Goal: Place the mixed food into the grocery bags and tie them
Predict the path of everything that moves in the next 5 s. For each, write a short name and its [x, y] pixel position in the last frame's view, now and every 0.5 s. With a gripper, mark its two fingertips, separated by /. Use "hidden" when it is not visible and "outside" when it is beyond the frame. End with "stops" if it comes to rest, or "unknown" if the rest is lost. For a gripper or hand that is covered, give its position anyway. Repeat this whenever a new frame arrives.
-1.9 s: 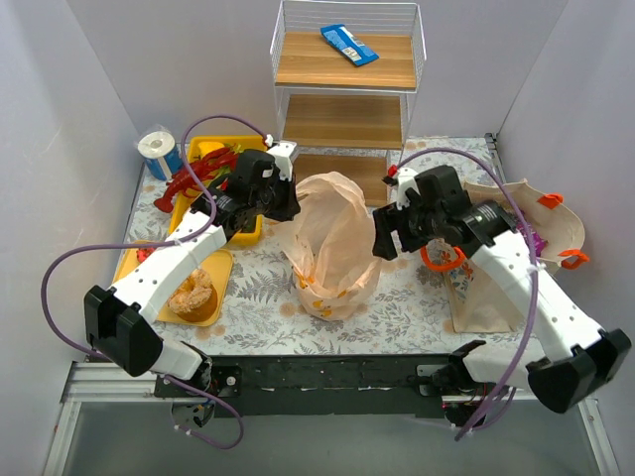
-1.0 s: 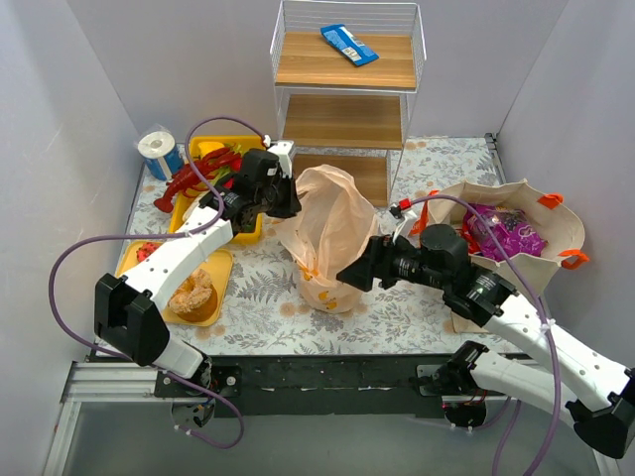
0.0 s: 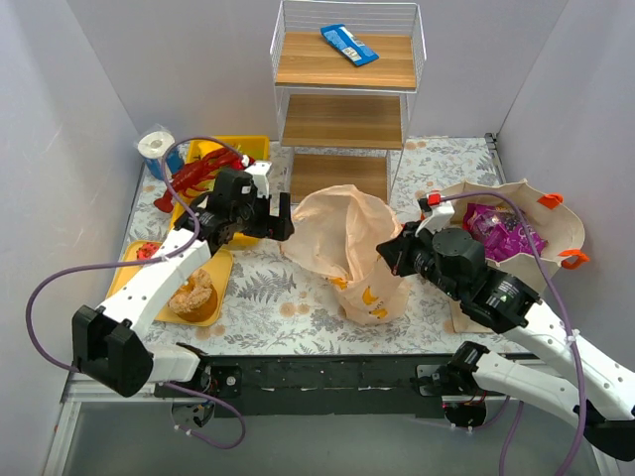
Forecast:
peach plastic bag with banana print: [350, 252] [357, 246] [357, 247] [356, 248] [354, 248] [356, 247] [359, 248] [361, 265] stops
yellow lemon: hidden [230, 220] [230, 220] [230, 220] [229, 220] [283, 200] [347, 237] hidden [366, 269] stops
robot's left gripper: [260, 223]/[293, 229] [220, 166]/[255, 165] [206, 212]/[237, 203] [213, 219]/[243, 213] [222, 215]/[242, 213] [253, 185]/[274, 187] [349, 221]/[366, 231] [362, 272]/[378, 282] [351, 254]/[378, 270] [273, 195]/[306, 200] [226, 207]/[254, 202]

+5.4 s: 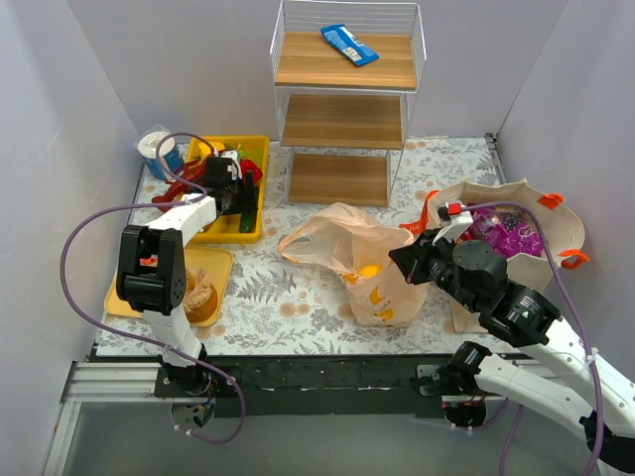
peach plastic bag with banana print: [362, 265] [362, 265] [362, 265] [362, 265] [362, 265] [364, 266] [367, 266] [372, 264] [383, 263] stops
green cucumber: [250, 209] [249, 209] [247, 209] [250, 202] [253, 193] [320, 238] [364, 267] [377, 253] [372, 252] [368, 255] [368, 255]
robot's left gripper: [236, 209]/[255, 206] [237, 214]/[251, 212] [234, 222]/[251, 220] [232, 219]/[248, 217] [236, 214]/[252, 214] [316, 257]/[327, 272] [331, 266]/[340, 282] [344, 246]/[357, 272] [310, 219]/[339, 241] [295, 227]/[326, 231] [298, 239]/[321, 238]

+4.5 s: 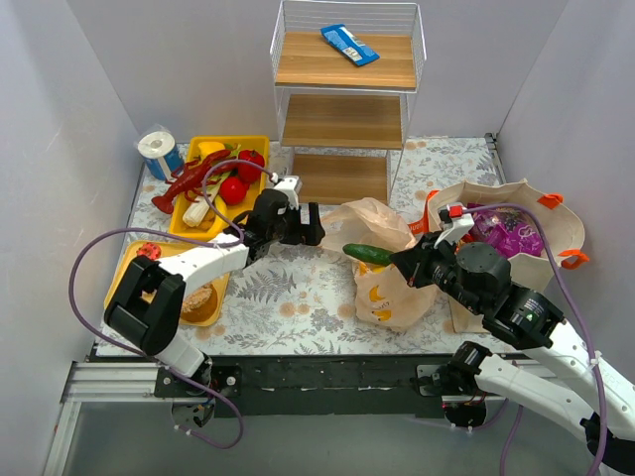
peach plastic bag with banana print: [381, 264] [380, 264] [374, 260] [360, 250] [366, 255] stops
yellow banana: [218, 216] [218, 216] [218, 216] hidden hidden [218, 216] [219, 216] [220, 215] [233, 205] [287, 198] [345, 223]
red tomato: [233, 189] [233, 189] [233, 189] hidden hidden [233, 189] [234, 189] [239, 191] [245, 195] hidden [227, 201]
robot's left gripper: [294, 229]/[325, 232] [298, 240]/[321, 239] [306, 224]/[308, 224] [291, 205]/[293, 205] [257, 211]/[292, 214] [205, 185]/[235, 176] [209, 213]/[231, 208] [221, 217]/[230, 216] [216, 205]/[227, 203] [271, 190]/[282, 196] [356, 251]/[362, 261]
robot's right gripper: [390, 255]/[390, 255] [391, 255]/[391, 255] [392, 255]/[392, 255] [398, 230]/[398, 230] [411, 242]/[411, 242] [404, 248]/[404, 248] [395, 249]/[395, 249] [387, 251]/[387, 251] [384, 252]/[384, 252] [382, 251]/[382, 251] [390, 242]/[390, 242]

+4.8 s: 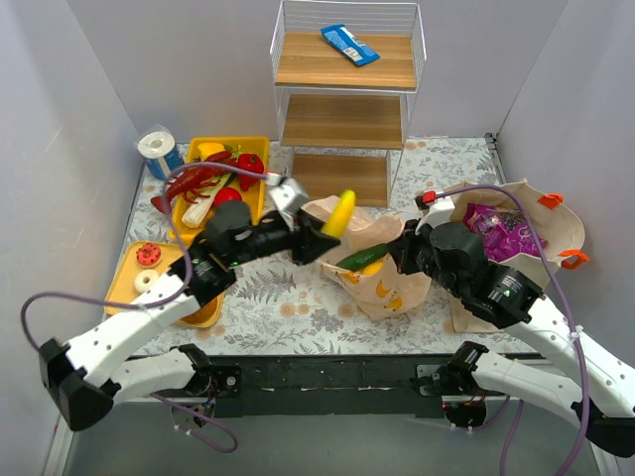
peach plastic bag with banana print: [362, 257] [367, 259] [373, 263] [379, 268] [379, 267] [377, 267] [368, 261] [354, 249] [349, 248] stops
green cucumber: [363, 258] [371, 260] [377, 262] [379, 266] [380, 263] [380, 263] [372, 261] [369, 246] [372, 248] [368, 250] [364, 252]
yellow banana: [338, 217] [360, 234] [377, 248] [377, 257] [366, 264] [361, 264] [346, 264] hidden hidden hidden hidden
robot's left gripper: [333, 228]/[339, 238] [361, 248]/[367, 259] [362, 259]/[368, 269] [367, 246]/[382, 268] [320, 209]/[348, 231] [269, 247]/[303, 248] [286, 212]/[288, 212] [268, 217]/[301, 220] [199, 169]/[233, 157] [205, 200]/[231, 192] [221, 192]/[245, 188]
robot's right gripper: [387, 244]/[387, 244] [396, 245]/[396, 245] [401, 245]/[401, 245] [400, 246]/[400, 246] [402, 245]/[402, 245] [402, 245]/[402, 245] [399, 230]/[399, 230] [404, 225]/[404, 225] [407, 231]/[407, 231] [401, 236]/[401, 236] [390, 239]/[390, 239]

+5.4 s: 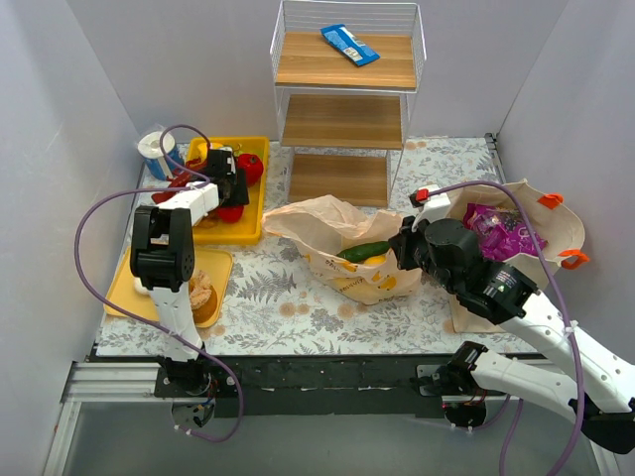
peach plastic bag with banana print: [347, 249] [347, 249] [347, 249] [347, 250] [353, 246] [356, 247] [357, 248] [358, 248] [324, 230] [312, 232] [316, 226]
green cucumber: [363, 252] [363, 252] [363, 252] [370, 250] [376, 252] [378, 253] [375, 253] [375, 253] hidden hidden hidden
red tomato: [229, 209] [234, 202] [294, 192] [356, 249] [353, 222] [360, 250] [355, 260] [355, 260] hidden hidden hidden
robot's left gripper: [222, 204]/[242, 202] [225, 192]/[247, 190] [293, 178]/[315, 189] [359, 243]/[377, 257] [355, 217]/[375, 226] [356, 232]/[380, 244] [266, 174]/[303, 173] [274, 216]/[294, 214] [256, 175]/[258, 176] [244, 199]/[246, 199] [255, 209]/[259, 209]
robot's right gripper: [389, 239]/[389, 239] [388, 241]/[388, 241] [388, 242]/[388, 242] [393, 242]/[393, 242] [394, 245]/[394, 245] [394, 247]/[394, 247] [393, 249]/[393, 249] [392, 249]/[392, 249] [371, 183]/[371, 183] [373, 183]/[373, 183] [363, 191]/[393, 176]

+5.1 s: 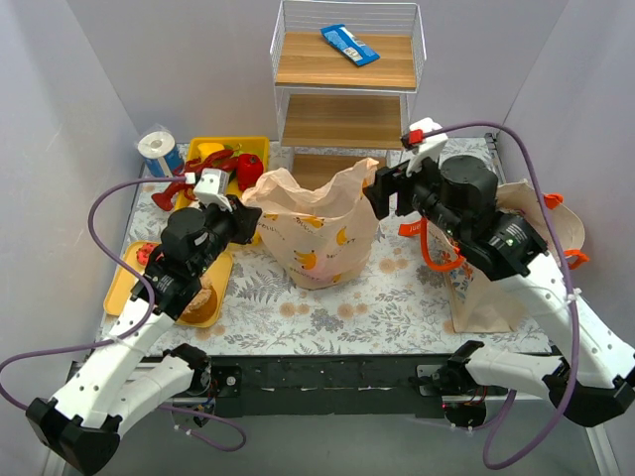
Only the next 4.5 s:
peach plastic bag with banana print: [316, 225] [318, 229] [312, 227] [311, 227] [309, 227] [312, 226] [313, 230] [327, 247] [333, 257] [330, 258]
robot's left gripper: [257, 208]/[261, 208] [270, 212]/[276, 213] [243, 213]/[276, 219] [210, 174]/[252, 178] [169, 151]/[209, 139] [153, 171]/[182, 154] [171, 166]/[200, 158] [267, 184]/[275, 213] [305, 200]/[301, 235] [326, 217]/[320, 250]
robot's right gripper: [364, 188]/[395, 172] [282, 180]/[305, 152] [256, 226]/[271, 188] [263, 214]/[280, 174] [238, 223]/[251, 184] [207, 222]/[221, 183] [221, 199]/[221, 199] [292, 196]/[292, 196] [296, 220]/[296, 220] [293, 220]/[293, 220]

